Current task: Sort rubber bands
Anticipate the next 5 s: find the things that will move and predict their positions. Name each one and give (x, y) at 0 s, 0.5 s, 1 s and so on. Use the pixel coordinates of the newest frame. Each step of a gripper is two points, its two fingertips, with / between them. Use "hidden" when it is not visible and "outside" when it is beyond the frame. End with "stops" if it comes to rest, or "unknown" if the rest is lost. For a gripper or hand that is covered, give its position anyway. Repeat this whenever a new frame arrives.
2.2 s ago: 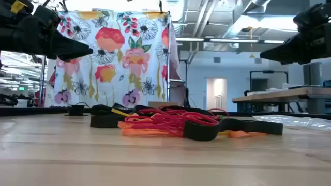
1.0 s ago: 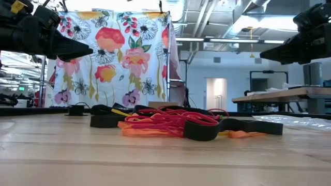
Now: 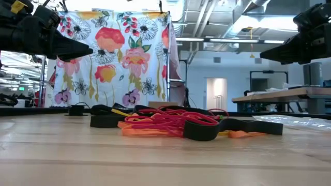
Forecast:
clear plastic zip bag: (291, 121) (291, 121) (291, 121) (291, 121) (291, 121) (291, 121) (291, 121) (291, 121) (291, 121) (287, 119) (254, 104)
robot's left gripper: (93, 56)/(89, 53) (93, 55)/(89, 52) (93, 52)/(90, 46) (94, 20)/(90, 10) (128, 28)/(127, 21) (157, 29)/(157, 22) (224, 71)/(227, 67) (261, 104)/(267, 105) (254, 115)/(260, 117) (252, 120)/(252, 120) (230, 75)/(230, 75)
robot's right gripper: (260, 56)/(260, 56) (260, 56)/(260, 56) (260, 53)/(260, 53) (261, 28)/(261, 28) (257, 57)/(257, 57) (250, 55)/(251, 57) (250, 57)/(252, 58) (254, 63)/(256, 64) (255, 64)/(257, 65) (253, 61)/(255, 62) (253, 61)/(255, 63)

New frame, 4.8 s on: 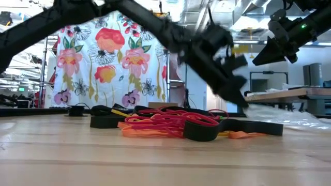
clear plastic zip bag: (281, 116) (213, 86) (161, 79) (157, 73) (159, 71) (156, 72) (157, 71) (157, 72) (156, 74) (155, 77) (153, 78)
robot's left gripper: (243, 101)/(243, 101) (191, 51)/(191, 51) (126, 42)/(126, 42) (137, 44)/(137, 44) (141, 37)/(141, 37) (141, 38)/(141, 38) (141, 38)/(141, 38) (144, 37)/(144, 37) (148, 37)/(147, 42) (141, 12)/(148, 11) (158, 20)/(164, 19)
robot's right gripper: (253, 61)/(255, 63) (249, 56)/(251, 57) (219, 44)/(221, 46) (170, 41)/(170, 45) (160, 39)/(161, 43) (162, 45)/(163, 49) (162, 42)/(163, 47) (162, 45)/(162, 45) (163, 50)/(163, 50) (163, 42)/(163, 42) (159, 53)/(159, 53)

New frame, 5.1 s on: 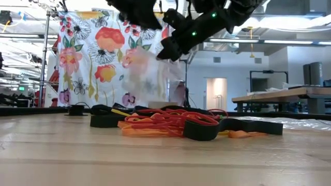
robot's left gripper: (154, 32)/(160, 32) (152, 53)/(156, 54) (143, 56)/(147, 59) (144, 56)/(146, 57) (148, 58)/(148, 58) (147, 59)/(147, 59) (148, 55)/(148, 55) (148, 52)/(148, 52) (148, 52)/(148, 52) (151, 50)/(151, 50) (155, 48)/(155, 48)
robot's right gripper: (156, 58)/(156, 58) (154, 58)/(154, 58) (154, 56)/(154, 56) (155, 58)/(155, 58) (153, 53)/(153, 53) (152, 49)/(154, 48) (150, 42)/(153, 41) (150, 37)/(150, 37) (150, 42)/(150, 42) (155, 54)/(155, 54) (156, 56)/(156, 56)

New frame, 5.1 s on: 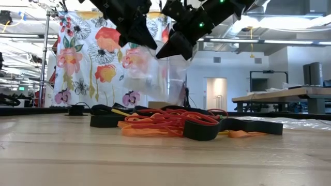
clear plastic zip bag: (156, 75) (156, 75) (154, 73) (151, 74) (151, 77) (135, 84) (101, 81) (88, 80) (90, 83) (93, 86) (97, 85)
robot's left gripper: (157, 50)/(157, 50) (159, 47)/(159, 47) (158, 49)/(158, 49) (156, 50)/(156, 50) (152, 54)/(152, 54) (133, 68)/(133, 68) (99, 48)/(99, 48) (80, 63)/(80, 63) (88, 65)/(88, 65) (90, 63)/(90, 63) (93, 61)/(93, 61)
robot's right gripper: (158, 56)/(158, 56) (161, 63)/(161, 63) (159, 65)/(159, 63) (158, 66)/(160, 61) (157, 60)/(160, 57) (166, 58)/(168, 53) (167, 61)/(170, 59) (159, 57)/(166, 63) (175, 86)/(183, 87) (172, 80)/(181, 85) (204, 102)/(217, 99)

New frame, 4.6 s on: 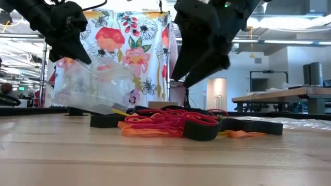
clear plastic zip bag: (94, 86) (97, 84) (97, 84) (96, 84) (96, 84) (105, 83) (109, 78) (112, 71) (114, 65) (115, 65) (117, 60)
thin red rubber band: (214, 114) (214, 114) (214, 114) (214, 114) (200, 97) (145, 46) (128, 33) (127, 28) (126, 24) (118, 29) (114, 29)
robot's left gripper: (90, 63)/(90, 63) (92, 61)/(92, 61) (92, 60)/(92, 60) (92, 60)/(92, 60) (92, 60)/(92, 60) (103, 59)/(103, 59) (104, 57)/(104, 57) (101, 46)/(101, 46) (111, 40)/(111, 40) stops
robot's right gripper: (176, 80)/(186, 87) (206, 102)/(216, 98) (216, 109)/(223, 102) (221, 116)/(223, 113) (210, 91)/(210, 91) (140, 13)/(140, 13) (137, 14)/(137, 14) (137, 0)/(137, 0) (131, 2)/(131, 2) outside (128, 23)/(128, 23)

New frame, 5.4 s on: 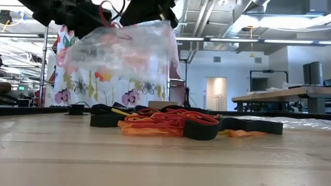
clear plastic zip bag: (122, 52) (111, 53) (99, 58) (94, 58) (95, 54) (98, 60) (103, 60) (107, 65) (98, 55) (84, 66) (83, 76)
thin red rubber band: (113, 23) (117, 28) (116, 42) (114, 50) (115, 52) (121, 56) (127, 80) (132, 85) (121, 72) (105, 84) (102, 94)
robot's left gripper: (115, 32)/(115, 32) (112, 23)/(112, 23) (113, 25)/(113, 25) (117, 24)/(117, 24) (115, 22)/(115, 22) (114, 26)/(114, 26) (115, 26)/(115, 26) (114, 30)/(114, 30) (101, 25)/(101, 25) (88, 37)/(88, 37) (90, 48)/(90, 48)
robot's right gripper: (122, 24)/(122, 24) (124, 40)/(124, 40) (118, 60)/(118, 60) (113, 46)/(113, 46) (115, 52)/(116, 53) (121, 53)/(127, 58) (125, 42)/(129, 47) (120, 22)/(125, 30) (161, 12)/(162, 19) (167, 85)/(170, 87) (162, 96)/(167, 98)

